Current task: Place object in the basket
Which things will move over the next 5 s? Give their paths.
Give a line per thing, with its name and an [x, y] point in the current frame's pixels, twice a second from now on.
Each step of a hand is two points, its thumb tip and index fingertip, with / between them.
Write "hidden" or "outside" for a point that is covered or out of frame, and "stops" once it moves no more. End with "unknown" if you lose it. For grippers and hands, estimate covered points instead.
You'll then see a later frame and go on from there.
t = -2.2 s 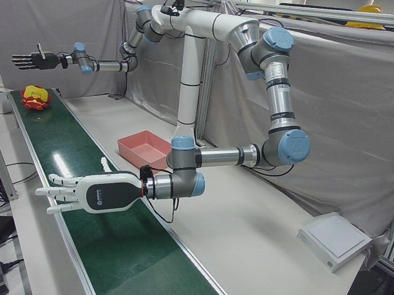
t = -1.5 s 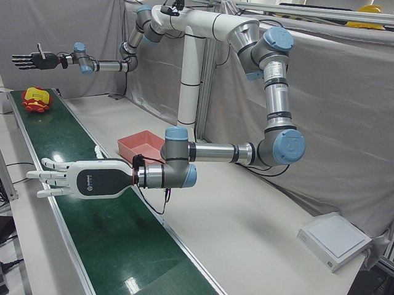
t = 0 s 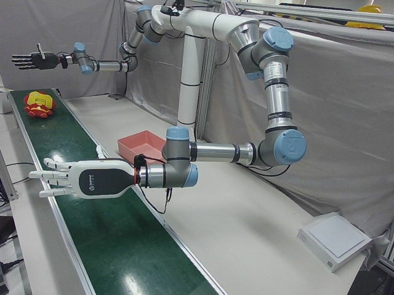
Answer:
red and yellow plush toy: [39, 104] [40, 106] [41, 107] [42, 109] [44, 111] [45, 113] [46, 115] [47, 117] [48, 118] [49, 120] [50, 123]
right white robot hand: [98, 147]/[45, 160] [99, 147]/[45, 161] [100, 146]/[47, 160] [102, 144]/[49, 157] [103, 142]/[50, 154] [106, 148]/[54, 162] [107, 153]/[54, 169] [109, 157]/[55, 175] stops

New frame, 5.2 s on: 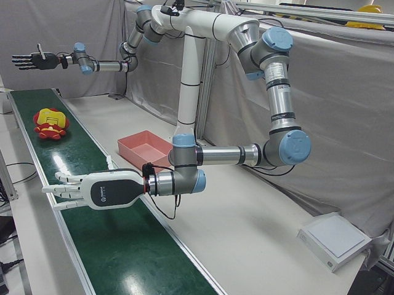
red and yellow plush toy: [51, 124] [52, 126] [53, 128] [54, 130] [56, 132] [58, 135] [59, 137] [61, 140] [62, 142] [64, 145] [65, 148]

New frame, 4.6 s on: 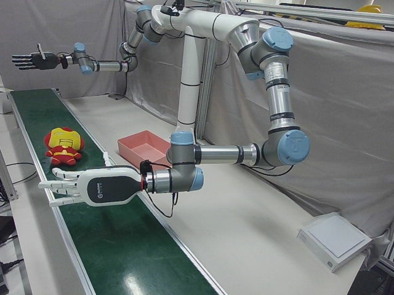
red and yellow plush toy: [64, 146] [66, 149] [67, 152] [69, 155] [71, 158] [73, 162] [75, 165] [76, 168] [78, 172] [80, 177] [83, 179]
right white robot hand: [106, 154]/[54, 170] [106, 153]/[53, 169] [105, 153]/[52, 169] [103, 154]/[52, 167] [100, 155]/[52, 166] [98, 156]/[53, 165] [98, 157]/[55, 166] [98, 158]/[57, 167] [97, 158]/[56, 167] [97, 159]/[57, 170] [98, 161]/[60, 172]

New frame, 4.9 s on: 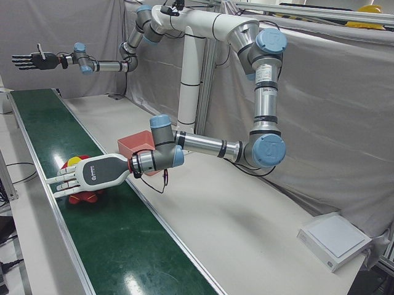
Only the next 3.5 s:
red and yellow plush toy: [82, 179] [88, 177] [96, 166] [109, 138] [130, 134] [142, 137] [146, 146] [148, 151]
right white robot hand: [98, 161]/[58, 173] [98, 161]/[64, 169] [101, 152]/[72, 157] [114, 128]/[88, 129] [134, 127]/[113, 127] [147, 126]/[126, 128] [153, 126]/[128, 130] [156, 126]/[129, 131]

